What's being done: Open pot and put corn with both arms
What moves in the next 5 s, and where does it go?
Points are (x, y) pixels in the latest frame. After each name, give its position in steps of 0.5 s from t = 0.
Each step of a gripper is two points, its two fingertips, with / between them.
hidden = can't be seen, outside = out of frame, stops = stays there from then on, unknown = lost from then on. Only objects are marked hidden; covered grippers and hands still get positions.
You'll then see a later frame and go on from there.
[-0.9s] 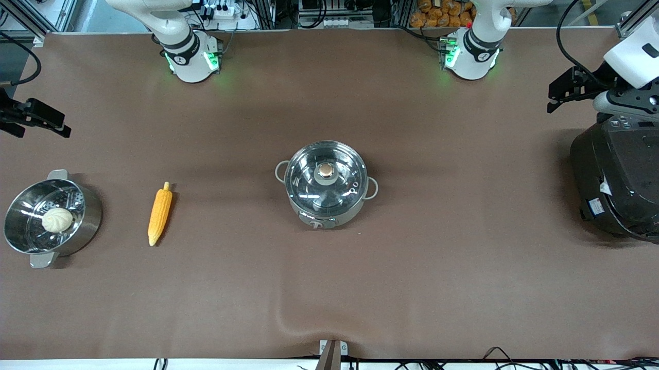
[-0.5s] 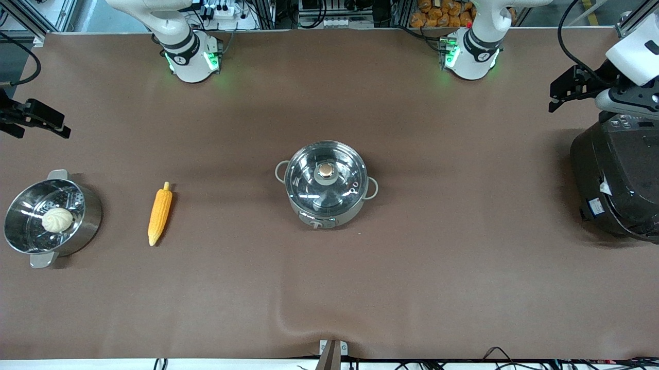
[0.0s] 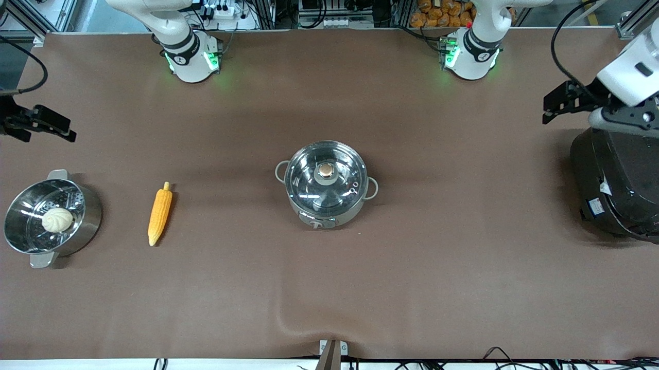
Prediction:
yellow corn cob: (160, 214) (160, 214) (160, 214) (160, 214) (160, 214) (160, 216) (149, 214) (180, 213) (244, 198) (285, 191) (327, 183)
glass pot lid with knob: (325, 178) (325, 178) (325, 178) (325, 178) (325, 178) (325, 178) (326, 178) (344, 189) (418, 211) (434, 215) (449, 219)
robot's left gripper: (544, 122)/(589, 129) (461, 149)/(501, 150) (356, 161)/(390, 159) (316, 168)/(347, 166) (312, 171)/(343, 169) (312, 173)/(342, 171) (316, 173)/(332, 171) (327, 178)/(345, 175) (441, 220)/(455, 209) (459, 232)/(472, 223) (447, 219)/(460, 212)
robot's right gripper: (33, 139)/(74, 139) (72, 170)/(108, 170) (114, 193)/(145, 193) (145, 199)/(172, 198) (146, 211)/(173, 211) (157, 216)/(169, 216) (147, 214)/(158, 214) (168, 217)/(180, 216) (258, 187)/(271, 188) (321, 176)/(336, 178) (312, 178)/(341, 183)

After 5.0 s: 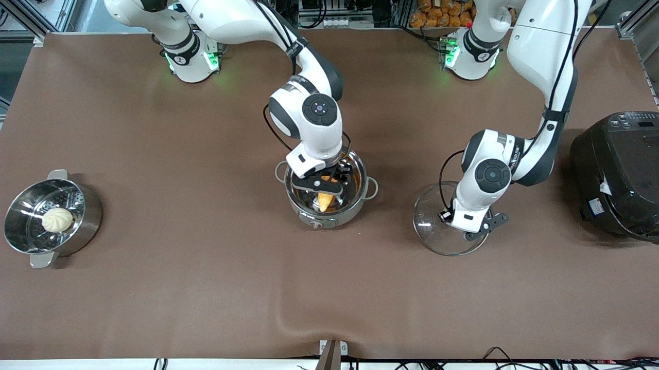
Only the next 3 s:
robot's left gripper: (447, 219)/(460, 212) (446, 222)/(471, 209) (482, 210)/(514, 199) (531, 176)/(570, 172) (568, 132)/(611, 134) (547, 119)/(592, 125) (547, 121)/(592, 126)
robot's right gripper: (312, 178)/(340, 183) (234, 194)/(266, 202) (125, 191)/(161, 192) (64, 150)/(105, 151) (25, 132)/(66, 134) stops

